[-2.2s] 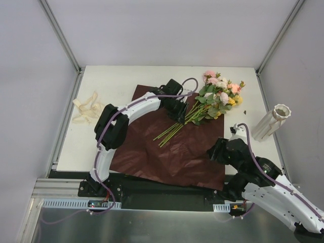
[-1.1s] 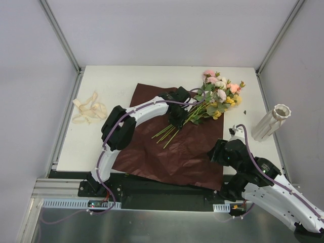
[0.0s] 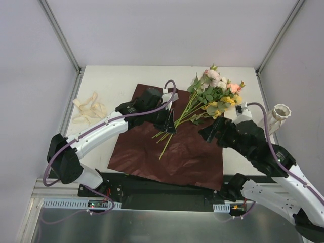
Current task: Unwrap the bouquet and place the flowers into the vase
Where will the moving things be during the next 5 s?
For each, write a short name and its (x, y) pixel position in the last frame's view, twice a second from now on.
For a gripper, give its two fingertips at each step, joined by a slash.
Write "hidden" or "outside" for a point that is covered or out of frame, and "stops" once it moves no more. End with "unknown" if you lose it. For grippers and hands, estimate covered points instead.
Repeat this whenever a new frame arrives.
pale pink flower stem: (195, 99) (192, 101) (190, 105) (198, 106) (241, 102) (305, 96) (314, 81) (308, 68) (309, 80) (310, 83) (307, 80)
robot's left gripper: (176, 131)/(176, 131) (173, 134)/(173, 134) (171, 138)/(171, 138) (171, 140)/(172, 140) (170, 139)/(176, 142) (170, 135)/(179, 140) (170, 136)/(179, 143) (170, 139)/(177, 146) (170, 141)/(176, 148) (168, 138)/(175, 145) (167, 138)/(174, 144)
robot's right gripper: (200, 131)/(214, 134) (183, 113)/(198, 117) (181, 113)/(188, 116) (182, 117)/(184, 117) (217, 107)/(218, 108) (322, 102)/(323, 103) outside (318, 72)/(318, 72) (323, 83)/(323, 83) (323, 81)/(323, 81) (314, 85)/(315, 85)

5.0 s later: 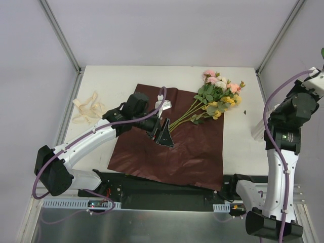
pale pink flower stem: (308, 78) (300, 93) (299, 98) (299, 101) stops
robot's left gripper: (167, 138)/(174, 144) (165, 135)/(172, 141) (163, 134)/(171, 139) (162, 133)/(171, 138) (162, 136)/(171, 140) (167, 129)/(175, 132) (173, 122)/(178, 124) (175, 126)/(179, 128) (179, 127)/(182, 129) (183, 132)/(184, 132) (185, 122)/(186, 122)
robot's right gripper: (316, 84)/(316, 84) (294, 102)/(297, 104) (280, 111)/(298, 123) (270, 118)/(292, 130) (232, 131)/(250, 136) (215, 147)/(230, 151) stops

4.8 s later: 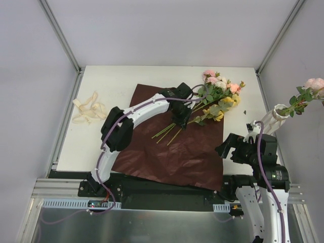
yellow flower stem: (209, 115) (215, 104) (213, 107) (212, 110) (212, 110) (227, 103) (262, 92) (304, 80) (312, 68) (314, 64) (313, 65)
robot's left gripper: (185, 129)/(185, 129) (182, 118)/(183, 119) (178, 125)/(179, 125) (179, 123)/(179, 124) (179, 124)/(180, 124) (180, 124)/(182, 126) (178, 123)/(182, 126) (177, 120)/(181, 124) stops
robot's right gripper: (216, 149)/(232, 152) (216, 148)/(231, 152) (208, 121)/(219, 130) (200, 104)/(208, 118) (205, 107)/(208, 114) (212, 107)/(213, 108) (246, 90)/(247, 91) outside outside outside outside

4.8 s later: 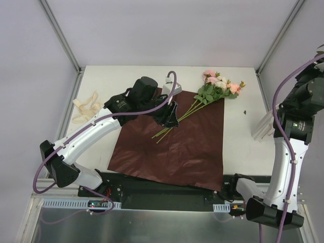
yellow flower stem: (313, 66) (313, 63) (309, 68) (302, 78) (297, 88) (294, 94) stops
robot's left gripper: (175, 120)/(179, 124) (175, 121)/(179, 126) (175, 121)/(179, 127) (175, 121)/(179, 126) (174, 120)/(178, 126) (173, 119)/(178, 125) (173, 120)/(178, 125) (175, 126)/(181, 130) (183, 110)/(186, 112) (180, 113)/(184, 115) (183, 116)/(184, 117)
robot's right gripper: outside outside (317, 67)/(319, 68) (302, 77)/(316, 85) (285, 93)/(309, 105) (260, 97)/(284, 103) (192, 138)/(208, 136) (211, 139)/(229, 141) (211, 147)/(228, 149) (221, 148)/(236, 152) (221, 150)/(236, 154)

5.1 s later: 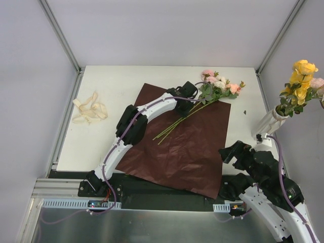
peach flower stem: (210, 103) (211, 97) (212, 106) (213, 108) (211, 108) (210, 104) (208, 104) (207, 114) (206, 117) (211, 113) (241, 90)
bright pink flower stem: (195, 100) (190, 94) (189, 102) stops
white flower stem: (199, 103) (196, 97) (194, 103) stops
robot's left gripper: (183, 116)/(184, 116) (185, 104)/(185, 104) (180, 108)/(185, 111) (188, 121)/(192, 124) (190, 127)/(191, 129) (190, 116)/(190, 116) (190, 110)/(190, 110) (188, 124)/(188, 124) (188, 126)/(189, 126) (182, 125)/(187, 128) (171, 111)/(179, 117)
robot's right gripper: (220, 150)/(236, 154) (219, 150)/(234, 155) (218, 150)/(233, 155) (219, 150)/(234, 155) (218, 150)/(233, 155) (216, 149)/(231, 154) (215, 127)/(227, 138) (207, 113)/(215, 127) (202, 115)/(206, 122) (205, 115)/(205, 115) (220, 106)/(220, 106)

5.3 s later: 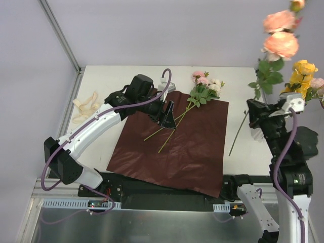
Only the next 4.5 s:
peach flower stem: (266, 71) (308, 81) (313, 77) (315, 80) (317, 85) (316, 85) (313, 88) (309, 94) (306, 100) (305, 102)
robot's left gripper: (169, 121)/(176, 126) (167, 120)/(174, 127) (163, 117)/(171, 124) stops
robot's right gripper: (250, 99)/(250, 99) (313, 76)/(313, 76) outside outside outside outside outside (316, 88)/(316, 88) (306, 98)/(306, 98) (297, 105)/(297, 105)

